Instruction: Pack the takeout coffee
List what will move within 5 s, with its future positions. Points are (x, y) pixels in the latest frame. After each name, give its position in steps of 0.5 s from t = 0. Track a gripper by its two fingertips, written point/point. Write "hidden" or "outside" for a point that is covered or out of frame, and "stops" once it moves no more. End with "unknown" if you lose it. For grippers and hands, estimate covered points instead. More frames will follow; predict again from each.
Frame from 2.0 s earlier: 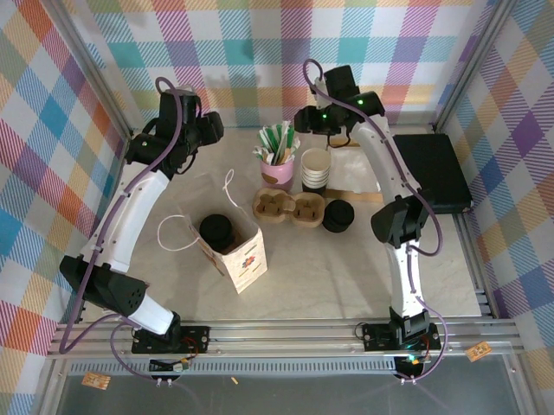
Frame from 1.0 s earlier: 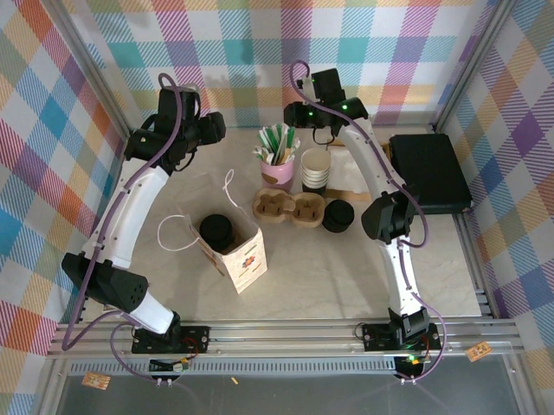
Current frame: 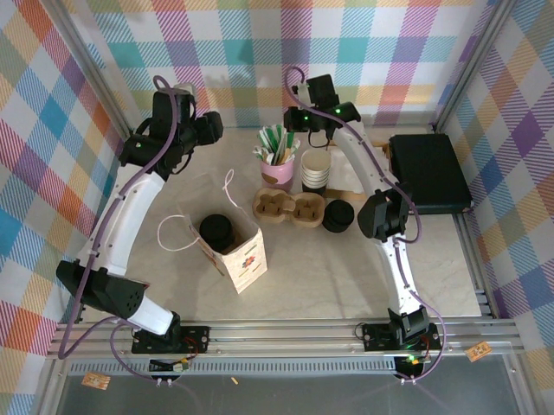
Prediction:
white wrapped straw: (277, 152) (276, 145) (277, 129) (273, 118) (268, 137) (241, 171) (229, 198) (229, 215) (230, 225) (232, 229) (237, 233)
robot's left gripper: (190, 125)/(213, 121) (188, 132)/(211, 129) (184, 132)/(207, 130) (170, 147)/(192, 145) (176, 167)/(196, 165) (173, 184)/(193, 183) (176, 194)/(196, 193) (179, 197)/(198, 196) (180, 204)/(199, 202) stops
robot's right gripper: (285, 122)/(285, 122) (280, 111)/(281, 111) (283, 88)/(283, 88) (289, 76)/(289, 75) (285, 99)/(286, 99) (254, 130)/(254, 130) (231, 161)/(232, 160) (224, 181)/(224, 180) (218, 194)/(218, 194) (216, 204)/(216, 203) (221, 214)/(221, 214)

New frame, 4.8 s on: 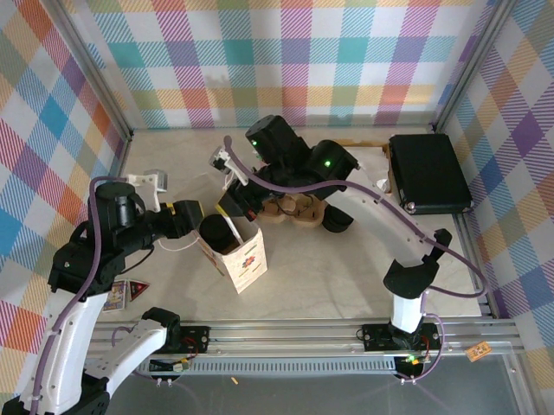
robot's left gripper: (181, 207)/(200, 205) (185, 205)/(203, 203) (185, 201)/(204, 199) (200, 151)/(217, 149) (268, 136)/(287, 141) (288, 139)/(306, 147) (286, 143)/(304, 151) (286, 144)/(303, 152) (284, 145)/(302, 154) stops
robot's right gripper: (218, 209)/(218, 209) (223, 216)/(225, 214) (228, 221)/(231, 217) (295, 151)/(304, 145) (370, 141)/(388, 143) (354, 162)/(374, 166) (350, 165)/(369, 168) (350, 172)/(366, 174) (356, 175)/(359, 175) (350, 166)/(367, 169) (353, 176)/(362, 177)

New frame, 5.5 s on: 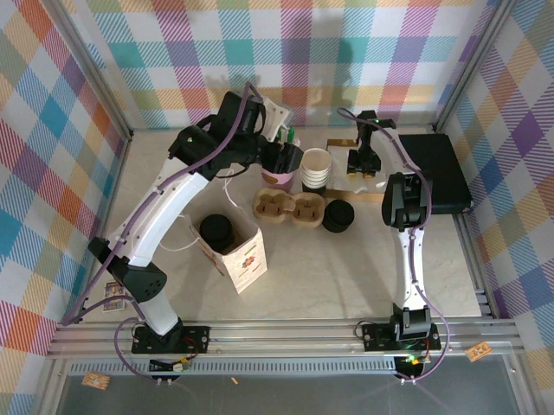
white paper napkin: (358, 169) (358, 169) (358, 169) (358, 168) (358, 163) (350, 112) (337, 62) (321, 48) (319, 51) (319, 55) (316, 59)
robot's left gripper: (282, 148)/(300, 157) (282, 149)/(300, 158) (280, 151)/(297, 161) (275, 155)/(292, 165) (272, 153)/(290, 164) (288, 141)/(305, 144) (329, 130)/(341, 129) (333, 114)/(337, 113) (319, 102)/(322, 106) (309, 96)/(312, 102) (304, 104)/(308, 106)
robot's right gripper: (353, 175)/(363, 176) (354, 172)/(362, 172) (355, 172)/(361, 173) (358, 163)/(363, 164) (362, 161)/(362, 161) (368, 119)/(368, 120) (359, 57)/(360, 57) (339, 51)/(340, 51) (336, 61)/(337, 61) (335, 65)/(336, 65) (331, 69)/(331, 69)

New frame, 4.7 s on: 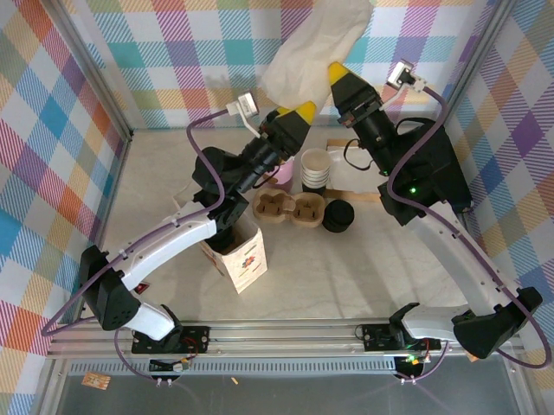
white paper napkin: (317, 57) (315, 60) (312, 64) (309, 68) (310, 82) (315, 102) (312, 114) (295, 114) (273, 122) (231, 165) (209, 204)
robot's left gripper: (309, 99)/(313, 104) (300, 102)/(303, 104) (295, 101)/(299, 106) (295, 103)/(296, 105) (291, 117)/(291, 117) (291, 136)/(291, 136) (279, 156)/(279, 156) (269, 162)/(269, 162) (190, 170)/(206, 181) (138, 191)/(162, 196) (148, 191)/(174, 197)
robot's right gripper: (333, 66)/(333, 66) (332, 71)/(333, 71) (332, 74)/(332, 74) (326, 78)/(326, 78) (327, 100)/(330, 97) (323, 124)/(323, 111) (334, 120)/(335, 109) (324, 111)/(324, 111) (298, 109)/(298, 108) (241, 149)/(241, 149) (216, 187)/(215, 187)

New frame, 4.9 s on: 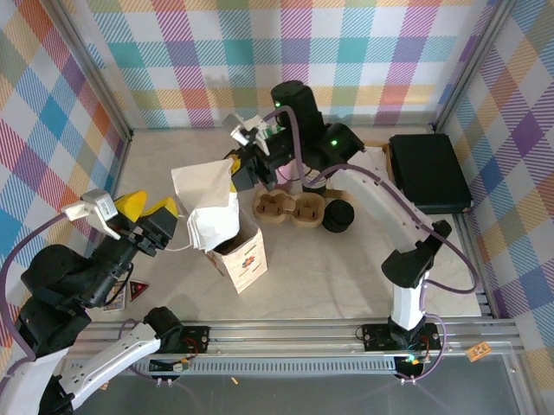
white paper napkin: (208, 202) (213, 208) (218, 214) (221, 222) (222, 239) stops
robot's left gripper: (147, 191)/(173, 197) (149, 191)/(174, 197) (154, 189)/(180, 196) (155, 190)/(181, 197) (157, 189)/(183, 197) (158, 190)/(184, 198) (158, 190)/(184, 198) (159, 190)/(185, 198) (160, 190)/(186, 198) (202, 170)/(228, 181) (259, 141)/(283, 153)
robot's right gripper: (218, 184)/(217, 184) (216, 193)/(216, 192) (220, 198)/(220, 198) (227, 216)/(226, 214) (229, 239)/(227, 235) (232, 242)/(227, 228) (235, 241)/(232, 235) (234, 247)/(231, 236) (234, 246)/(231, 237) (257, 185)/(260, 171) (338, 130)/(355, 127)

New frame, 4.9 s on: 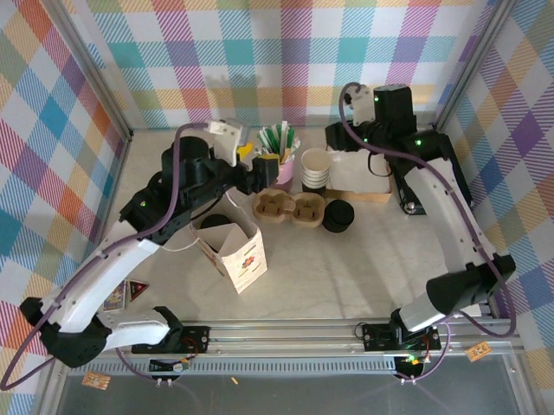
white paper napkin: (357, 170) (357, 170) (357, 170) (357, 170) (357, 170) (357, 170) (356, 169) (353, 156) (344, 89) (318, 41) (309, 39)
robot's left gripper: (251, 145)/(276, 157) (272, 139)/(296, 151) (283, 138)/(307, 149) (280, 137)/(305, 148) (276, 138)/(301, 148) (275, 139)/(300, 150) (274, 139)/(299, 149) (272, 133)/(297, 144) (294, 126)/(317, 130) (312, 107)/(328, 107) (309, 95)/(320, 101)
robot's right gripper: (328, 132)/(344, 127) (343, 126)/(361, 126) (350, 142)/(368, 144) (351, 155)/(370, 157) (349, 170)/(368, 171) (351, 176)/(363, 176) (357, 170)/(362, 170) (363, 151)/(363, 151) (365, 89)/(365, 89) (330, 46)/(330, 46) (324, 44)/(324, 44)

